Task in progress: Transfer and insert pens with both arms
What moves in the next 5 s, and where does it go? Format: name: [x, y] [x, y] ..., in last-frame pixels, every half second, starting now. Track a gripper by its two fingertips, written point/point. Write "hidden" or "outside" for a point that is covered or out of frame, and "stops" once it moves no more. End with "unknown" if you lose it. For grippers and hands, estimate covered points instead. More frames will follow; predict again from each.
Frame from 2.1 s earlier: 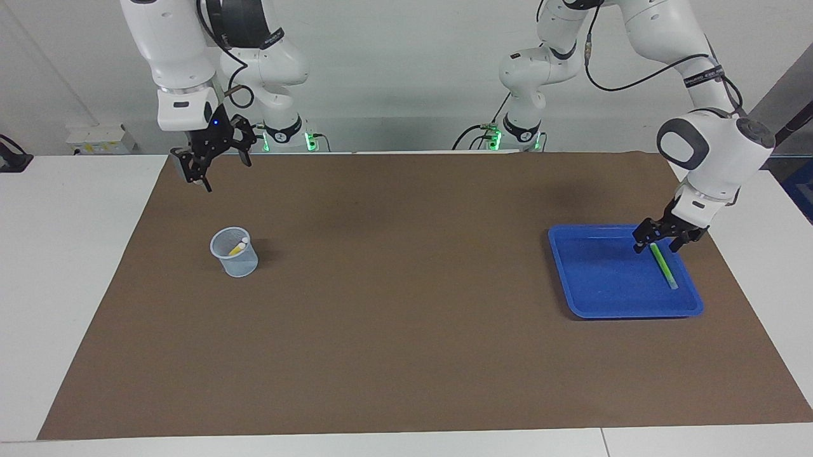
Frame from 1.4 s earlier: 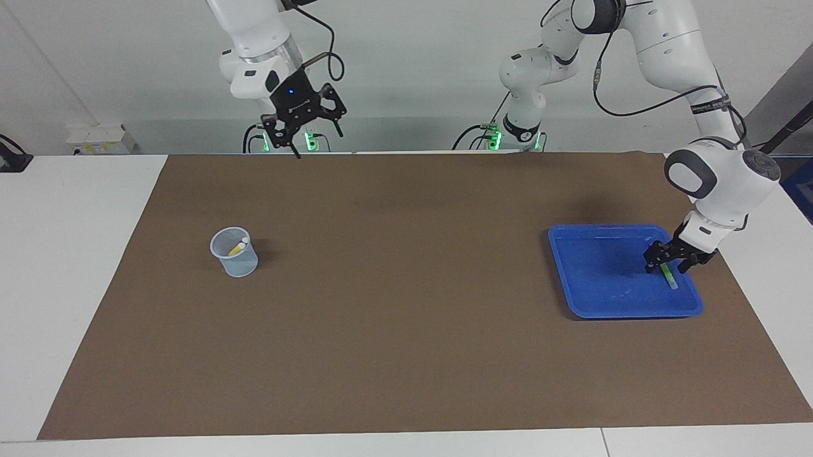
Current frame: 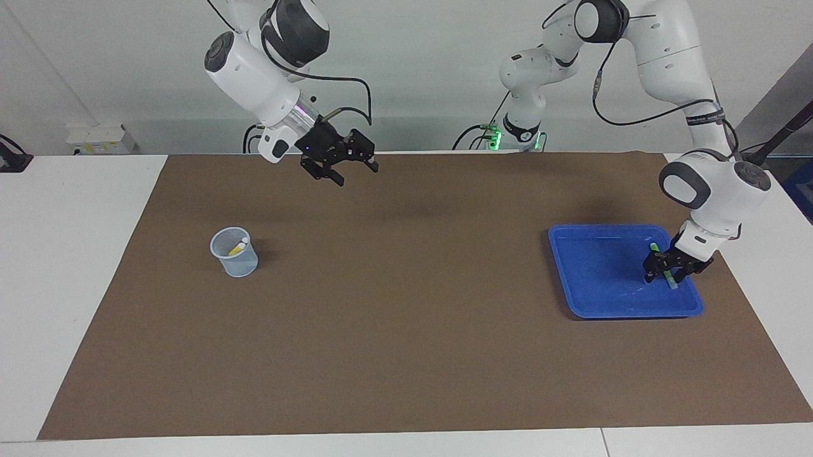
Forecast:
green pen: [663, 265] [662, 265] [657, 265] [652, 265] [647, 266] [644, 259] [639, 242] [631, 218] [608, 201] [562, 186] [529, 174]
robot's left gripper: [650, 280]/[677, 280] [651, 282]/[675, 282] [657, 284]/[668, 284] [660, 286]/[666, 286] [657, 288]/[662, 288] [655, 283]/[660, 282] [657, 262]/[660, 259] [658, 237]/[658, 233] [638, 215]/[636, 210] [592, 198]/[590, 193] [559, 183]/[556, 179]
robot's right gripper: [344, 183]/[376, 170] [347, 185]/[378, 174] [348, 186]/[379, 177] [348, 187]/[378, 178] [351, 186]/[381, 177] [352, 186]/[383, 177] [352, 186]/[383, 178] [352, 186]/[383, 178] [352, 186]/[383, 178] [361, 182]/[389, 172] [374, 164]/[400, 149]

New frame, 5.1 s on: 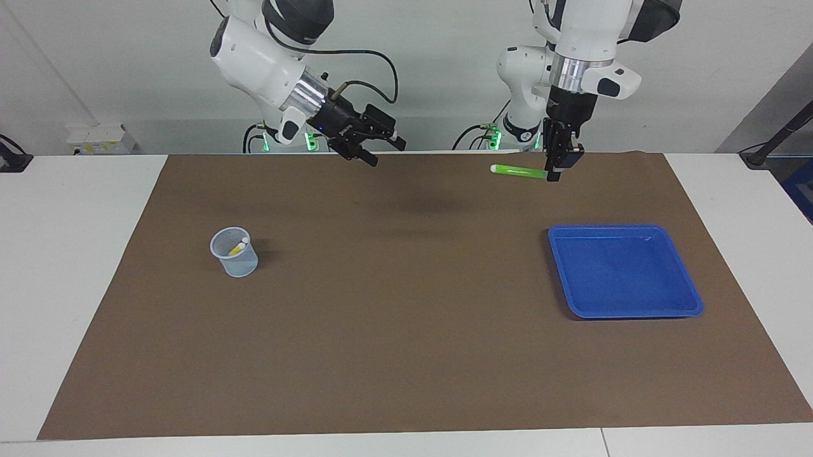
green pen: [523, 171] [512, 158] [499, 148] [496, 145] [494, 143] [494, 140] [493, 138] [493, 137] [491, 140] [483, 148] [416, 171]
robot's left gripper: [553, 179]/[550, 175] [540, 164]/[537, 160] [529, 155]/[526, 152] [524, 151]/[521, 148] [524, 150]/[521, 146] [524, 148]/[521, 145] [523, 145]/[520, 142] [522, 145]/[519, 142] [526, 146]/[516, 136] [531, 144]/[514, 127] [551, 152]/[547, 132]
robot's right gripper: [379, 163]/[404, 148] [407, 157]/[431, 140] [429, 150]/[453, 131] [447, 140]/[467, 124] [457, 145]/[476, 130] [465, 143]/[477, 133] [468, 143]/[476, 136] [471, 140]/[476, 136] [471, 142]/[475, 138] [459, 151]/[464, 147] [411, 174]/[418, 171]

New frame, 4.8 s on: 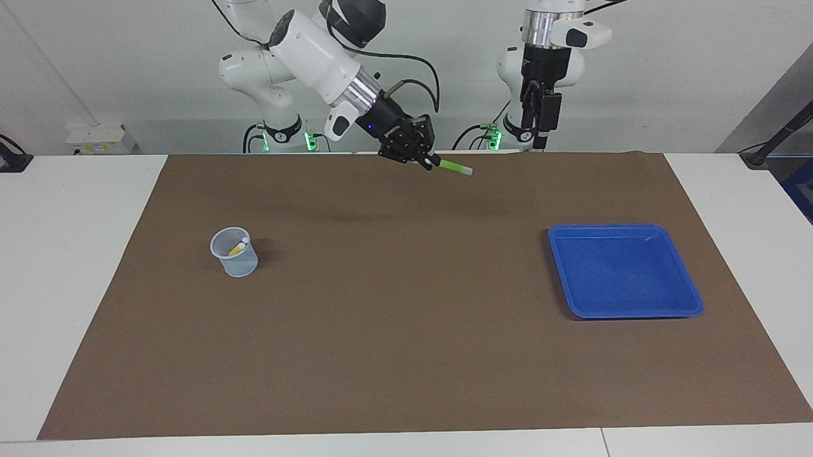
green pen: [448, 165] [361, 180] [287, 197] [231, 215] [230, 232] [233, 244] stops
robot's left gripper: [540, 147]/[527, 128] [586, 156]/[597, 138] [626, 149]/[655, 140] [643, 148]/[678, 143] [646, 150]/[683, 145] [633, 154]/[674, 150] [616, 159]/[658, 156] [610, 157]/[652, 154] stops
robot's right gripper: [432, 167]/[439, 163] [361, 184]/[368, 181] [278, 194]/[285, 190] [231, 215]/[238, 210] [235, 231]/[241, 226] [227, 238]/[245, 225] [226, 214]/[259, 191] [244, 193]/[282, 175] [236, 195]/[277, 180] [238, 207]/[280, 195] [236, 206]/[279, 196]

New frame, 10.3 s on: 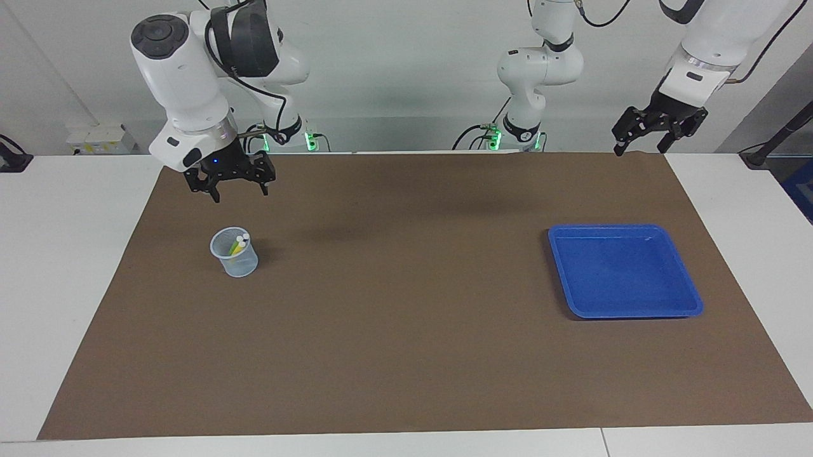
robot's left gripper: [620, 152]/[660, 149] [629, 157]/[668, 153] [637, 159]/[677, 155] [649, 164]/[690, 158] [652, 160]/[694, 155] [649, 156]/[691, 150] [645, 158]/[688, 153] [646, 160]/[688, 154] [647, 161]/[689, 156] [641, 170]/[683, 165] [635, 178]/[676, 173]

